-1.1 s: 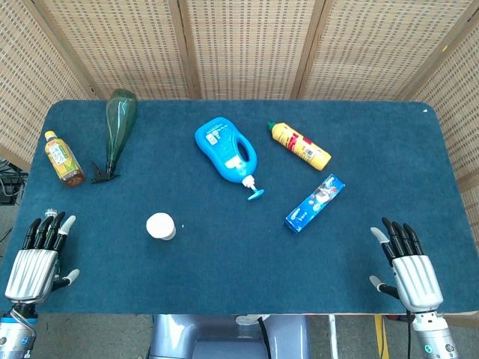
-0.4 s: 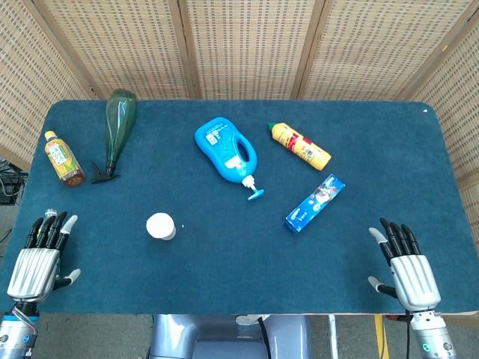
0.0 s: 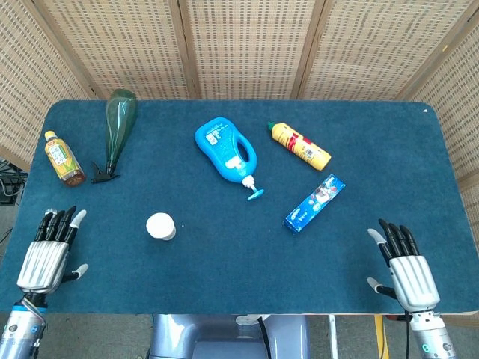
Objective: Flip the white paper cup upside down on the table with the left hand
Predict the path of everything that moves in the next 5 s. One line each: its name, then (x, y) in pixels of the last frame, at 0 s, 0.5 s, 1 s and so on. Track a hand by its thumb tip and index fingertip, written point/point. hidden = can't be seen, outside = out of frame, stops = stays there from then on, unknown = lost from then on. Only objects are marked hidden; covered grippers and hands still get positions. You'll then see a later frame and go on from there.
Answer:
white paper cup: (161, 227) (161, 227) (161, 227) (161, 227) (163, 226) (179, 213) (192, 224) (184, 228) stops
left robot hand: (86, 266)/(85, 212) (119, 246)/(126, 203) (156, 245)/(166, 204) (163, 242)/(172, 206) (165, 238)/(171, 212) (178, 224)/(183, 202) (190, 236)/(195, 214) (180, 241)/(187, 211) (183, 243)/(191, 209) (189, 243)/(197, 214) (191, 242)/(198, 215)
right robot hand: (369, 279)/(369, 230) (368, 280)/(367, 232) (368, 280)/(369, 230) (369, 280)/(370, 230) (370, 280)/(371, 230) (367, 281)/(368, 231) (366, 283)/(365, 233) (365, 284)/(364, 234) (364, 285)/(362, 235) stops

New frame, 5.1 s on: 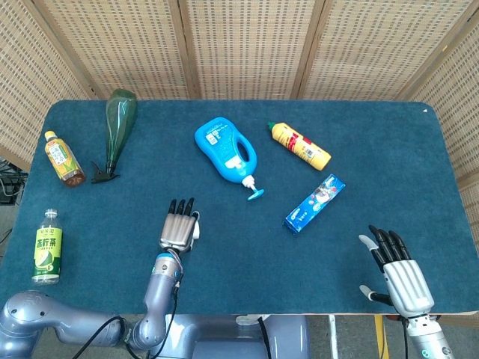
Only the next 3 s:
white paper cup: (183, 230) (192, 225) (201, 226) (189, 230) (180, 232) stops
left robot hand: (192, 242)/(198, 215) (199, 235)/(205, 211) (206, 235)/(211, 209) (192, 239)/(198, 215) (176, 242)/(184, 217) (159, 235)/(160, 195) (105, 252)/(103, 204)
right robot hand: (362, 286)/(360, 236) (362, 286)/(361, 236) (360, 286)/(358, 237) (360, 286)/(357, 237) (358, 287)/(356, 239) (359, 287)/(356, 239) (369, 280)/(369, 231)

